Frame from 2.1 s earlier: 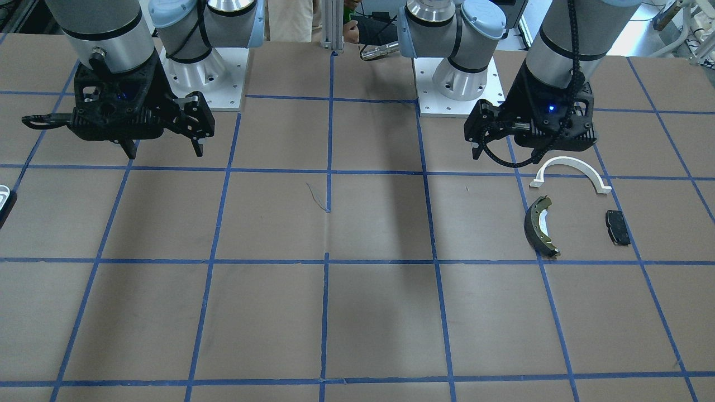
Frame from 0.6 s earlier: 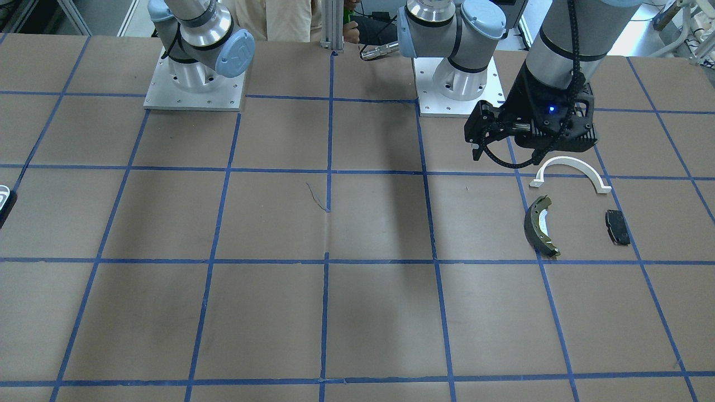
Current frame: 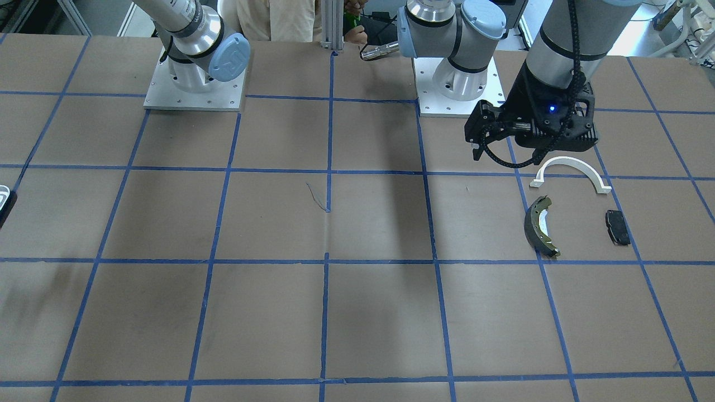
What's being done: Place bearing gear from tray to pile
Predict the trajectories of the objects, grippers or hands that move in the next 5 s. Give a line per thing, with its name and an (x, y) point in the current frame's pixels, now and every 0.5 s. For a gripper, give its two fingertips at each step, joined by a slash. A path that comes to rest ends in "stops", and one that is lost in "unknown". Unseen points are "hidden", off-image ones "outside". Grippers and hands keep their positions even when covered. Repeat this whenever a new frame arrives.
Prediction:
robot's right gripper: outside outside outside outside outside outside outside outside (44, 240)/(32, 248) (188, 241)/(176, 248) (306, 217)/(296, 222)

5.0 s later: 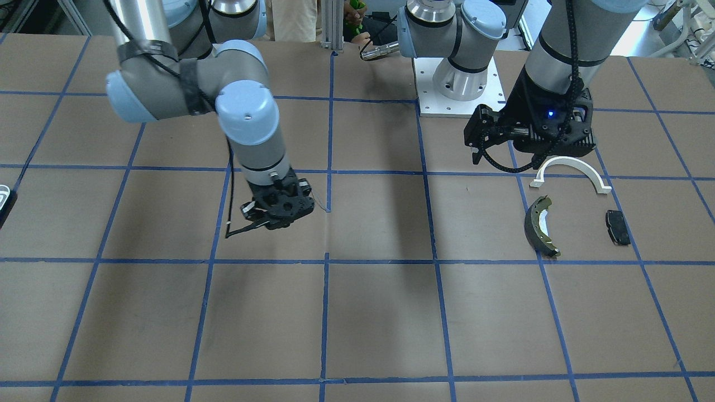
robot's left gripper: (535, 167)/(480, 162) (533, 170)/(479, 165) (533, 177)/(479, 173) (509, 185)/(459, 183) (428, 199)/(385, 199) (387, 206)/(347, 206) (376, 216)/(339, 215) (369, 219)/(344, 218) (369, 221)/(346, 220) (368, 221)/(349, 221) (365, 225)/(355, 224)
robot's right gripper: (301, 219)/(291, 223) (357, 210)/(347, 213) (352, 226)/(327, 231) (247, 263)/(199, 266) (73, 279)/(26, 275) outside outside outside outside outside outside

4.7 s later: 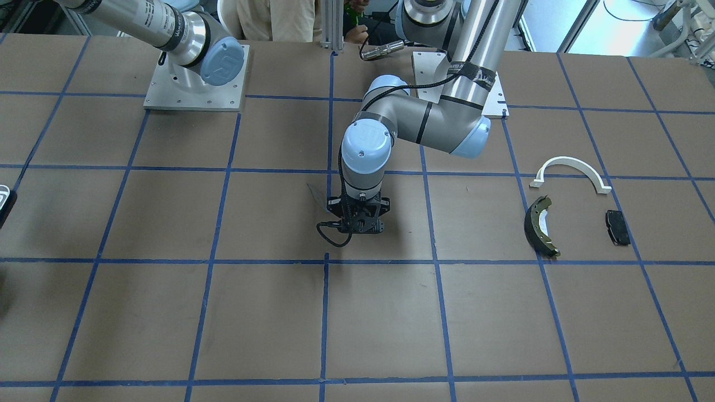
robot's left gripper: (363, 222)/(354, 222) (372, 230)/(362, 230) (451, 248)/(439, 247) (574, 241)/(562, 240) (607, 225)/(597, 225) (589, 227)/(580, 227) (575, 225)/(567, 224) (585, 222)/(561, 221) (620, 221)/(580, 222) (565, 230)/(518, 232) (460, 230)/(413, 231)
robot's right gripper: outside outside outside outside (8, 288)/outside (181, 288)/(168, 289) (321, 255)/(310, 256) (368, 237)/(358, 237) (371, 247)/(337, 251) (303, 219)/(250, 221) (232, 162)/(173, 162)

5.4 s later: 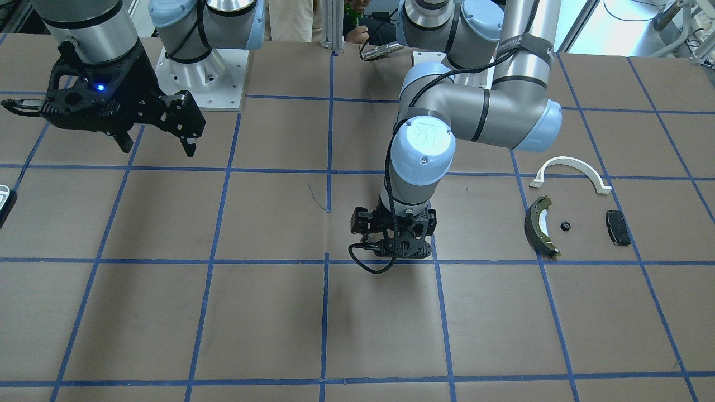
robot's left gripper: (414, 238)/(371, 237) (390, 238)/(350, 237) (385, 238)/(349, 237) (381, 238)/(353, 237) (372, 241)/(363, 240) (414, 259)/(404, 258) (522, 268)/(510, 267) (603, 244)/(593, 243) (604, 228)/(596, 227) (586, 224)/(578, 223) (587, 222)/(579, 221)

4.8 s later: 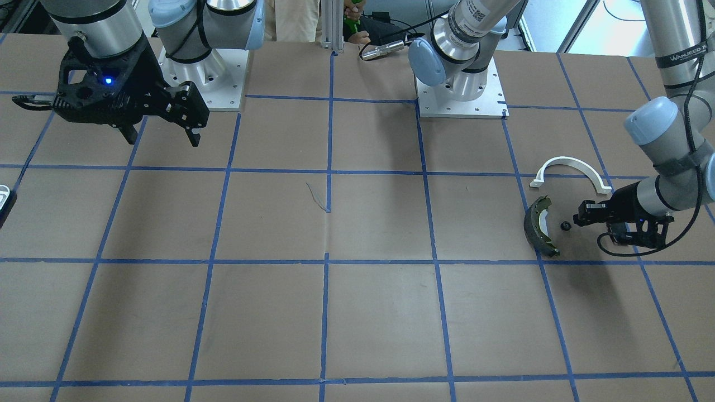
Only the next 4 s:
robot's left gripper: (586, 222)/(578, 221) (588, 223)/(580, 222) (598, 222)/(578, 218) (618, 217)/(584, 215) (625, 204)/(580, 199) (580, 189)/(528, 183) (522, 166)/(470, 158) (517, 156)/(466, 148) (516, 155)/(465, 148)

